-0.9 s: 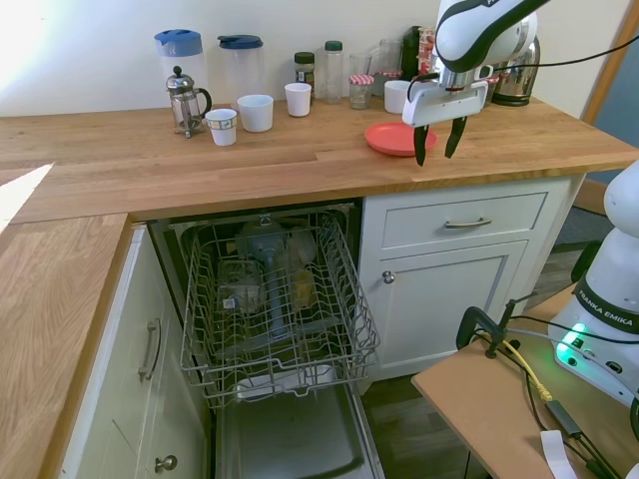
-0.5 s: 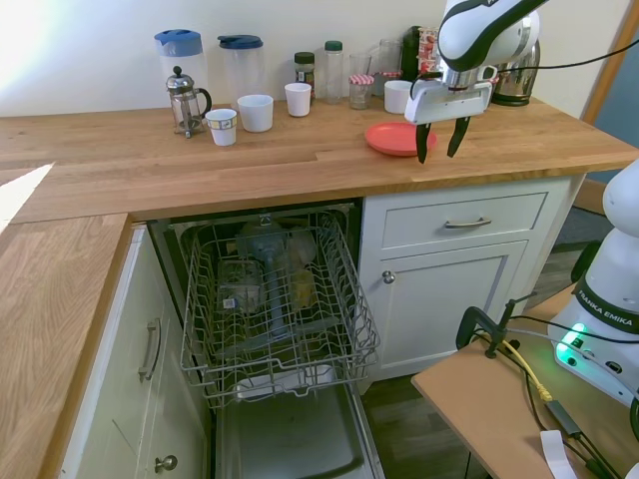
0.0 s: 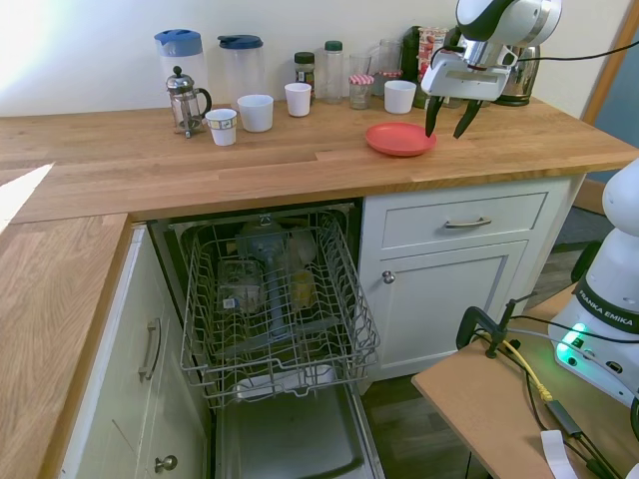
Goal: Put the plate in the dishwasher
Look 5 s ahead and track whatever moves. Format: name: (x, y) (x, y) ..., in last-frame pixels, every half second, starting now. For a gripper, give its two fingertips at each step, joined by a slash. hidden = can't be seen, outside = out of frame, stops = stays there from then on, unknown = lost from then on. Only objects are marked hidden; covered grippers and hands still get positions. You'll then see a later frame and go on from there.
red plate: (400, 139) (400, 139) (400, 139) (400, 139) (400, 139) (397, 139) (395, 140) (392, 139) (375, 128) (325, 133) (281, 174)
gripper: (457, 134)/(430, 134) (450, 136)/(424, 131) (446, 134)/(421, 127) (439, 139)/(414, 131) (436, 142)/(412, 134) (432, 143)/(414, 137) (429, 143)/(422, 141) (425, 140)/(424, 140) (411, 120)/(411, 120) (358, 115)/(358, 115) (307, 138)/(307, 138)

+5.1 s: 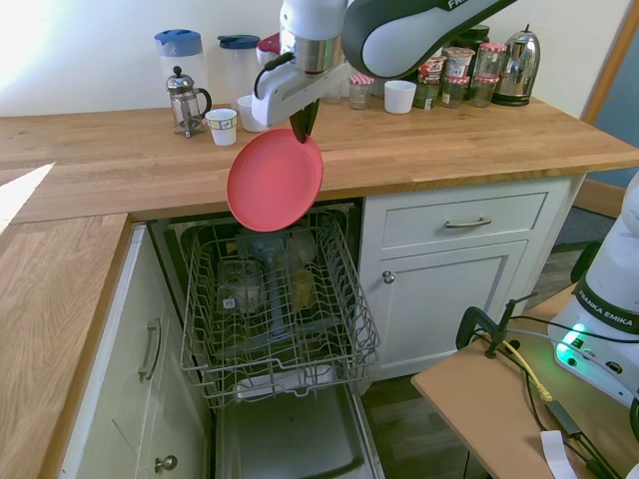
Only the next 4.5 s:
red plate: (275, 180) (261, 215) (266, 225) (283, 272) (268, 304) (257, 321) (250, 330) (247, 337) (245, 342) (243, 343)
gripper: (302, 140)/(302, 140) (273, 164)/(273, 164) (263, 178)/(263, 178) (275, 231)/(275, 231) (253, 279)/(253, 279) (228, 300)/(228, 301) (224, 310)/(224, 310) (216, 299)/(216, 304) (199, 274)/(195, 297) (204, 157)/(182, 194)

